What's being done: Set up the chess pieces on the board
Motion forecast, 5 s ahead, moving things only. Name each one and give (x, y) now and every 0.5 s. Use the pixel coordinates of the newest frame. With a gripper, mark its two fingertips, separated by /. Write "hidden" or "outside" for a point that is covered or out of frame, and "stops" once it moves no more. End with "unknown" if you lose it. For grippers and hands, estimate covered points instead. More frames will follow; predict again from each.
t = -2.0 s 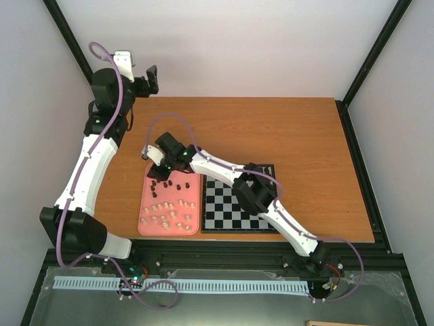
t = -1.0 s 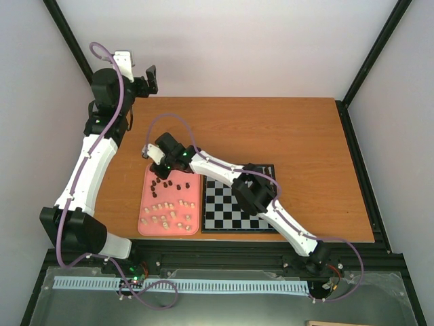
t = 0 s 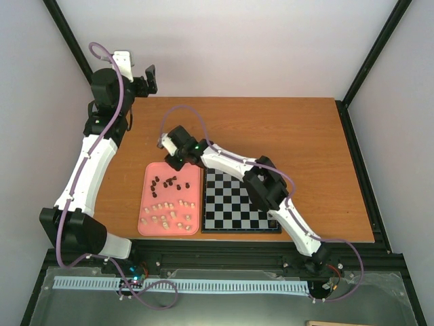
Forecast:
dark brown chess piece: (172, 179) (172, 179) (172, 179) (172, 179) (172, 179) (171, 178) (171, 178) (171, 178) (171, 177) (169, 175) (166, 170)
robot's right gripper: (167, 162)/(172, 155) (177, 167)/(183, 158) (178, 173)/(183, 164) (174, 180)/(178, 171) (176, 182)/(179, 175) (173, 179)/(176, 172) (174, 180)/(176, 175) (174, 179)/(177, 173) (172, 172)/(175, 165) (170, 174)/(173, 168) (173, 179)/(175, 172)

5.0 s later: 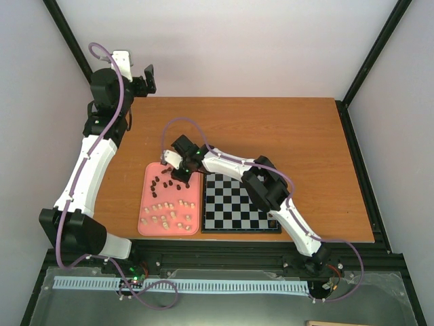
robot's left gripper: (122, 66)/(152, 67) (122, 66)/(152, 67) (118, 67)/(149, 66) (138, 101)/(159, 98) (152, 133)/(167, 131) (162, 153)/(181, 150) (156, 162)/(176, 156) (156, 166)/(175, 159) (155, 168)/(173, 161) stops
robot's right gripper: (173, 179)/(175, 172) (170, 175)/(173, 168) (177, 162)/(181, 156) (197, 132)/(204, 127) (195, 132)/(202, 127) (194, 135)/(201, 129) stops

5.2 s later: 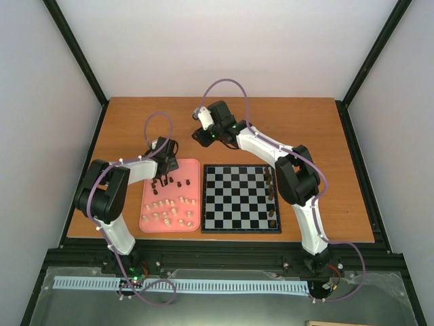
dark brown chess piece: hidden hidden hidden hidden (183, 132) (201, 148) (225, 169) stops
robot's left gripper: (158, 165)/(171, 161) (159, 165)/(170, 161) (159, 165)/(170, 162) (162, 155)/(172, 151) (170, 136)/(179, 131) (177, 121)/(183, 115) (167, 120)/(179, 114) (149, 88)/(167, 82) (156, 83)/(175, 80) (153, 79)/(172, 76) (152, 81)/(171, 78)
robot's right gripper: (193, 137)/(200, 131) (193, 137)/(200, 131) (193, 137)/(200, 131) (196, 138)/(204, 133) (200, 131)/(208, 125) (201, 134)/(208, 126) (204, 130)/(214, 122) (220, 141)/(230, 132) (226, 159)/(236, 151) (227, 169)/(238, 161) (224, 171)/(232, 165)

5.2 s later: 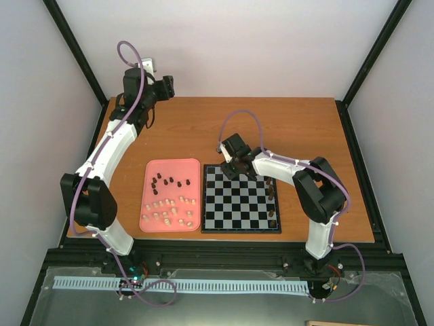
dark brown chess piece: (225, 169) (225, 168) (225, 167) (223, 165) (222, 163) (220, 162) (220, 163) (221, 163) (222, 163) (224, 161) (226, 160)
robot's right gripper: (224, 170)/(232, 164) (226, 169)/(233, 164) (225, 169)/(232, 164) (224, 163)/(230, 160) (220, 150)/(228, 146) (215, 162)/(223, 158) (215, 159)/(223, 155) (217, 165)/(225, 161) (216, 163)/(224, 160) (219, 162)/(224, 160) (222, 158)/(224, 157)

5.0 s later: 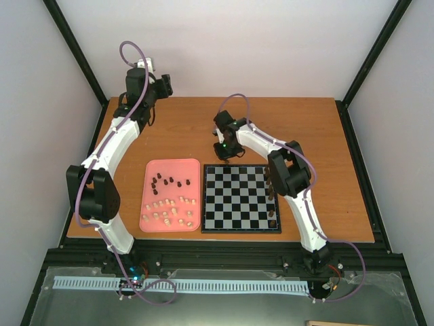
dark brown chess piece: (226, 160) hidden hidden hidden hidden hidden hidden (241, 129) (237, 127) stops
robot's left gripper: (149, 79)/(167, 76) (151, 79)/(171, 77) (163, 81)/(181, 79) (185, 87)/(198, 88) (222, 100)/(225, 102) (225, 109)/(230, 114) (231, 133)/(236, 138) (233, 127)/(237, 133) (235, 127)/(239, 132) (239, 129)/(240, 131) (239, 129)/(240, 132)
robot's right gripper: (221, 158)/(223, 157) (229, 136)/(231, 136) (243, 137)/(246, 137) (256, 139)/(259, 138) (261, 128)/(263, 128) (256, 130)/(258, 130) (246, 126)/(248, 125) (239, 120)/(241, 119) (235, 117)/(237, 116) stops

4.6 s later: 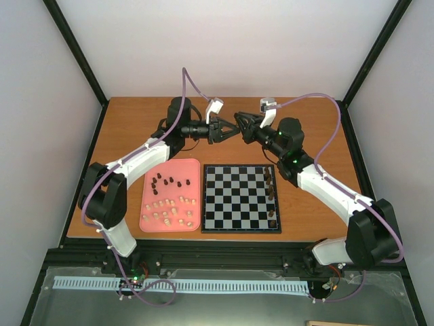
dark brown chess piece: (238, 126) (238, 126) (238, 126) (238, 126) (239, 128) (237, 134) (235, 141) stops
robot's left gripper: (239, 129)/(240, 131) (240, 129)/(242, 133) (240, 129)/(242, 131) (240, 127)/(241, 128) (239, 131)/(240, 133) (237, 143)/(238, 146) (234, 150)/(234, 153) stops
robot's right gripper: (236, 114)/(238, 113) (236, 114)/(238, 113) (236, 114)/(238, 114) (236, 115)/(238, 114) (234, 117)/(241, 115) (235, 111)/(247, 108) (240, 140)/(249, 139) (239, 142)/(247, 140) (233, 142)/(241, 141) (232, 140)/(238, 139) (233, 138)/(235, 138)

